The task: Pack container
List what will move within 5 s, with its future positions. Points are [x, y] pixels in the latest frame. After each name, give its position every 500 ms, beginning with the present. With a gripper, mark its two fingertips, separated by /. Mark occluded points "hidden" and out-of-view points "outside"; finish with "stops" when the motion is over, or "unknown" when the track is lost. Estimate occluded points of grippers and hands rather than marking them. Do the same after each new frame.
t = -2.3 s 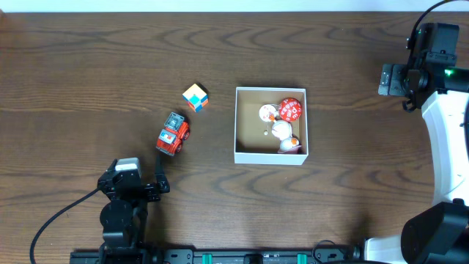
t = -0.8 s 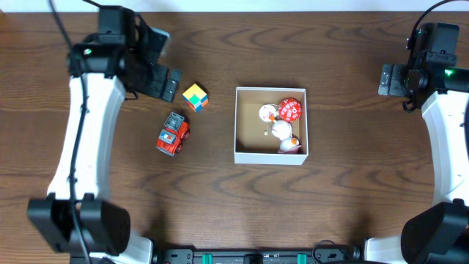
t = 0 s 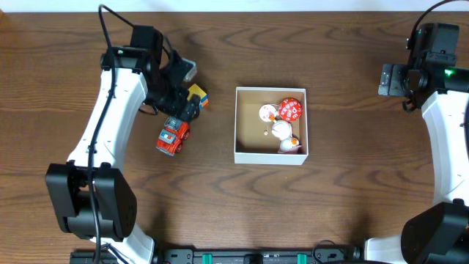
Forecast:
robot's left gripper: [167, 102]/[196, 116] [162, 109]/[190, 121] [159, 111]/[187, 123] [159, 111]/[187, 124] [154, 112]/[182, 124] [151, 121]/[180, 130] [158, 127]/[186, 136] [160, 129]/[188, 137] [164, 130]/[185, 137] [162, 131]/[183, 138] [166, 132]/[182, 139]

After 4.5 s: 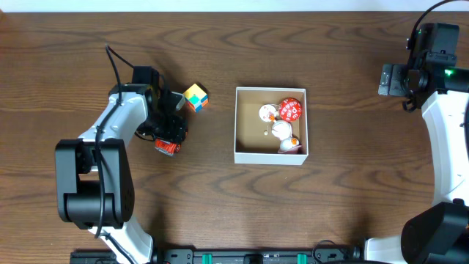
red toy truck: [171, 134] [173, 134] [172, 132] [174, 118] [212, 106] [248, 100] [261, 113] [260, 129] [256, 133] stops
robot's left gripper: [162, 131]/[183, 138] [166, 132]/[182, 139] [164, 135]/[180, 141] [165, 113]/[182, 120] [208, 100]/[226, 108] [242, 93]/[261, 98] [256, 109]/[274, 112] [256, 124]/[275, 127] [243, 126]/[262, 130] [242, 126]/[260, 130] [240, 129]/[260, 133]

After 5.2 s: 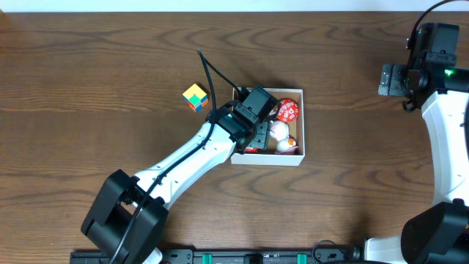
robot's left gripper: [238, 129]/[262, 134] [240, 127]/[263, 131] [244, 111]/[265, 118] [246, 116]/[264, 123] [248, 118]/[259, 123] [244, 118]/[256, 122] [245, 126]/[257, 130] [241, 127]/[260, 131] [239, 107]/[258, 110] [190, 95]/[211, 91] [175, 86]/[201, 68]

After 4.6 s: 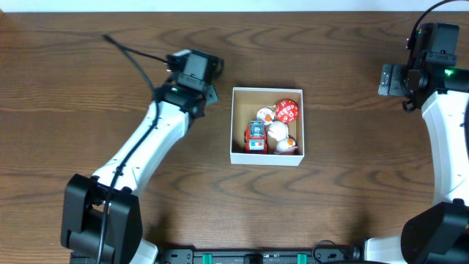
robot's left gripper: [182, 92]/[202, 84] [176, 88]/[201, 69] [180, 102]/[202, 83] [182, 105]/[204, 88] [178, 105]/[201, 89] [178, 110]/[205, 101] [181, 99]/[205, 94] [176, 95]/[198, 90] [185, 92]/[208, 89] [184, 97]/[206, 95] [183, 97]/[205, 95]

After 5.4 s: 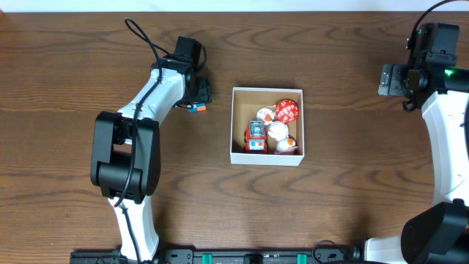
multicolored puzzle cube: [196, 100] [195, 100] [193, 101] [191, 92] [190, 86] hidden hidden hidden hidden [249, 110] [249, 110]
robot's left gripper: [182, 98]/[204, 96] [182, 101]/[203, 98] [183, 101]/[201, 99] [183, 102]/[199, 100] [187, 75]/[205, 74] [245, 89]/[263, 93] [250, 98]/[267, 103] [246, 103]/[263, 107] [241, 96]/[258, 100] [238, 94]/[261, 100] [235, 90]/[264, 96]

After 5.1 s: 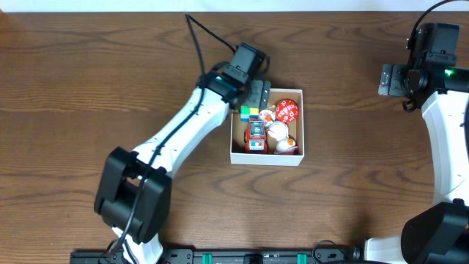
robot's left gripper: [232, 86]/[261, 91] [143, 63]/[178, 57] [66, 81]/[101, 63] stops
robot's right gripper: [391, 80]/[436, 84] [391, 80]/[436, 84] [391, 80]/[436, 84] [391, 80]/[436, 84] [391, 80]/[436, 84] [391, 80]/[436, 84] [391, 80]/[436, 84] [391, 80]/[436, 84] [415, 60]/outside [403, 124]/[464, 131] [357, 136]/[403, 136]

